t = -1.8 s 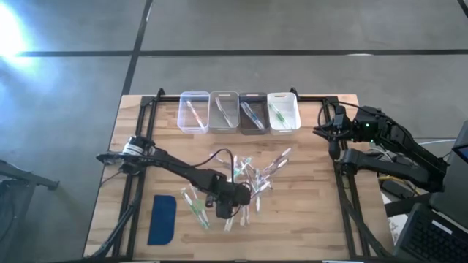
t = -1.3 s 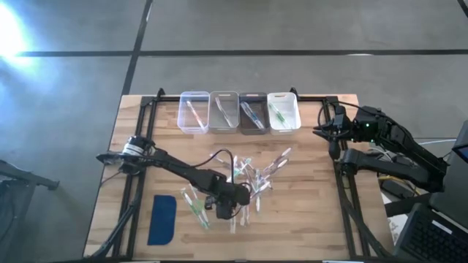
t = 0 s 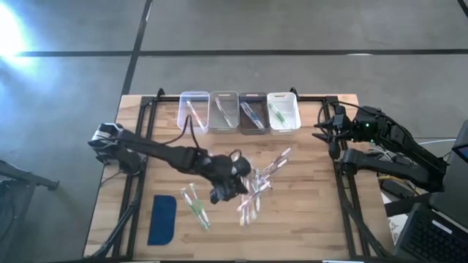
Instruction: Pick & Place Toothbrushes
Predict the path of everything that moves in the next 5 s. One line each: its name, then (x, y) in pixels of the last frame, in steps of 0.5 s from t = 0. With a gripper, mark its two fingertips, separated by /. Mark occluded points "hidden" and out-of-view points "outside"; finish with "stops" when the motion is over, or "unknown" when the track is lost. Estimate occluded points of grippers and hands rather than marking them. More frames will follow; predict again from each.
wrapped orange toothbrush: (237, 188) (245, 167) (258, 135) (271, 83) (263, 59) (225, 44) (192, 47) (188, 62) (190, 80) (193, 99) (194, 108)
robot's left gripper: (248, 192)/(247, 193) (259, 171)/(258, 172) (267, 140)/(267, 141) (273, 81)/(273, 82) (278, 59)/(279, 60) (221, 45)/(222, 45) (189, 52)/(190, 52) (189, 73)/(189, 73) (191, 97)/(191, 97) (192, 108)/(193, 107) (195, 112)/(195, 112)

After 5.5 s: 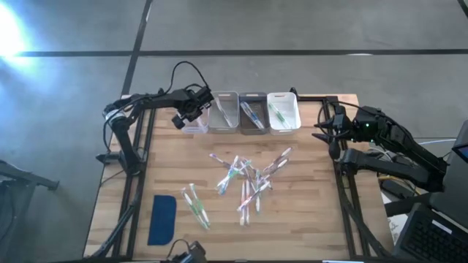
robot's left gripper: (194, 116)/(195, 115) (194, 116)/(195, 115) (194, 116)/(198, 113) (199, 100)/(204, 98) (222, 78)/(226, 80) (206, 101)/(207, 104) (185, 123)/(186, 126) (176, 138)/(176, 138) (171, 146)/(171, 146) (164, 145)/(164, 145) (163, 143)/(163, 145)

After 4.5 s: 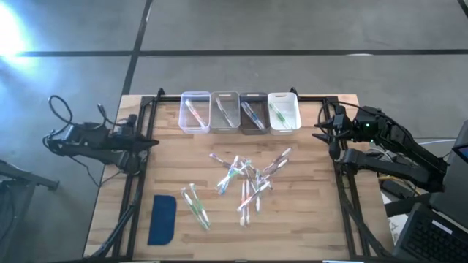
robot's right gripper: (312, 135)/(314, 127) (312, 133)/(313, 128) (312, 132)/(313, 129) (321, 97)/(321, 95) (323, 73)/(323, 71) (275, 90)/(275, 90) (258, 127)/(258, 127) (254, 167)/(254, 167) (243, 189)/(243, 189) (264, 209)/(264, 209) (257, 206)/(263, 205)

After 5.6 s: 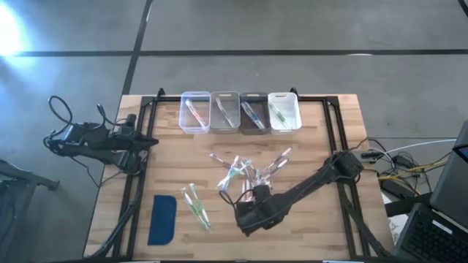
wrapped green toothbrush: (258, 191) (258, 191) (257, 191) (259, 188) (257, 182) (258, 173) (268, 158) (279, 141) (282, 120) (286, 102) (287, 94)
wrapped purple toothbrush: (254, 196) (254, 196) (254, 196) (256, 192) (222, 199) (215, 201) stops
robot's right gripper: (252, 208)/(262, 207) (253, 208)/(261, 207) (258, 206)/(262, 206) (261, 206)/(262, 206) (268, 197)/(270, 197) (269, 190)/(270, 190) (278, 169)/(280, 168) (289, 150)/(290, 149) (294, 129)/(296, 128) (298, 112)/(299, 112) (296, 108)/(297, 107)

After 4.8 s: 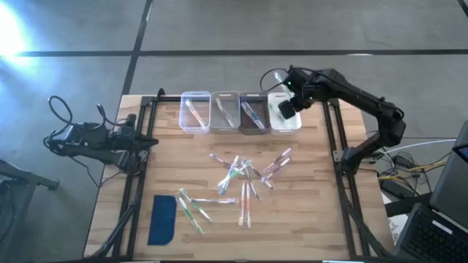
wrapped green toothbrush: (288, 92) (286, 98) (284, 103) (282, 109) (281, 111) stops
robot's right gripper: (295, 106)/(296, 105) (294, 115)/(295, 114) (293, 119)/(294, 118) (288, 120)/(289, 119) (287, 122)/(288, 122) (286, 125)/(288, 124) (285, 125)/(289, 122) (286, 116)/(292, 112) (295, 105)/(298, 104) (303, 111)/(303, 110) (310, 123)/(310, 123)

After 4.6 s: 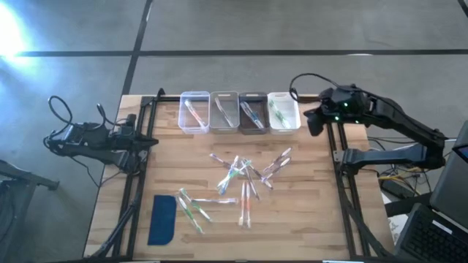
robot's left gripper: (163, 143)/(163, 145) (163, 143)/(163, 145) (163, 143)/(163, 145) (163, 143)/(163, 145) (163, 143)/(163, 145) (164, 142)/(164, 144) (164, 142)/(164, 144) (164, 142)/(164, 143) (187, 145)/(187, 146) (220, 144)/(221, 145) (229, 140)/(233, 147)
robot's right gripper: (304, 114)/(305, 114) (312, 125)/(312, 125) (315, 129)/(315, 129) (327, 128)/(327, 128) stops

